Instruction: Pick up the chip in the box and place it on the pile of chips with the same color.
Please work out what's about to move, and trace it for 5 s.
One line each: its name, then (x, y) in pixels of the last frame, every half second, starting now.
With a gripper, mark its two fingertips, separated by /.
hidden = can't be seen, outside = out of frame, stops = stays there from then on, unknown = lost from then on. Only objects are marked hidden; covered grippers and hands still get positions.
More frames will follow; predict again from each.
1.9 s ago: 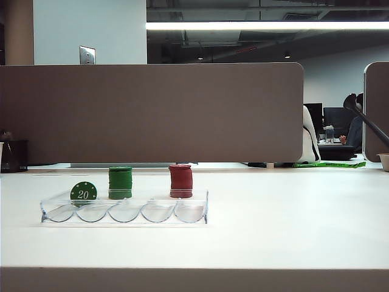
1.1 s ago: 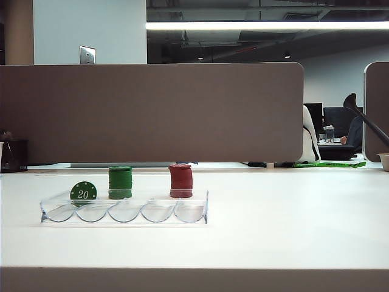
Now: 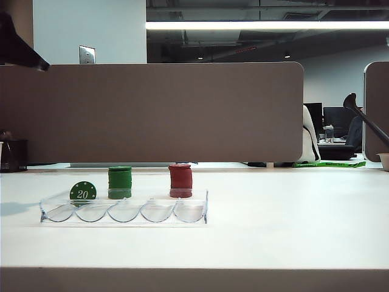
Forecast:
robot's left gripper: (43, 66)/(43, 66) (47, 108)/(47, 108) (57, 109)/(57, 113) (63, 137)/(61, 141) (78, 163)/(76, 169) (84, 161)/(83, 168) (80, 169)/(79, 175) (80, 180)/(78, 186) (81, 184)/(80, 189) (83, 180)/(83, 185) (80, 185)/(80, 190)
robot's right gripper: (387, 34)/(387, 34) (331, 66)/(331, 66) (321, 72)/(321, 72) (327, 74)/(327, 74) stops

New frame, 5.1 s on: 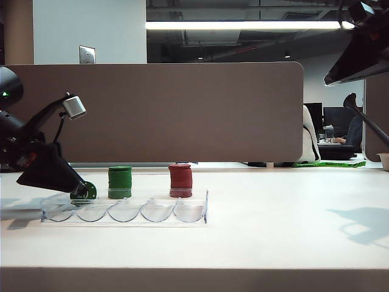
green poker chip marked 20: (83, 194) (83, 194) (83, 194) (83, 194) (82, 194) (81, 194) (81, 194) (86, 174) (97, 144) (106, 114) (110, 138)
robot's left gripper: (80, 186)/(80, 190) (83, 183)/(82, 186) (84, 183)/(83, 185) (84, 182)/(84, 184) (85, 182)/(84, 184) (84, 183)/(84, 183) (85, 183)/(85, 183) (86, 174)/(86, 174) (100, 130)/(101, 130) (98, 104)/(99, 103) (105, 135)/(105, 134)

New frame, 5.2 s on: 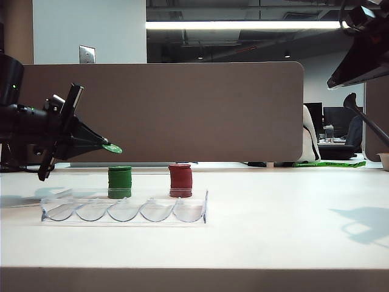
green poker chip marked 20: (112, 148) (123, 151) (121, 158) (119, 159) (120, 159) (120, 159) (120, 162) (120, 166) stops
robot's left gripper: (105, 144)/(106, 144) (117, 146)/(117, 145) (117, 154)/(117, 153) (113, 154)/(114, 154) (115, 153)/(115, 153) (114, 154)/(115, 153) (114, 155)/(115, 152) (112, 156)/(113, 154) (105, 152)/(105, 152) (74, 102)/(74, 102) (37, 72)/(38, 72)
robot's right gripper: (330, 78)/(330, 78) (328, 90)/(328, 90) (327, 87)/(327, 87) (327, 87)/(327, 87) (327, 87)/(327, 87) (327, 87)/(327, 87) (327, 87)/(327, 87) (327, 87)/(327, 87) (326, 83)/(326, 83) (359, 51)/(359, 51) outside

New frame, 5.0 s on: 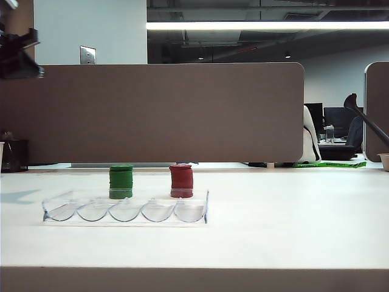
robot's left gripper: (38, 72)/(38, 72) outside outside outside outside outside outside outside outside outside outside

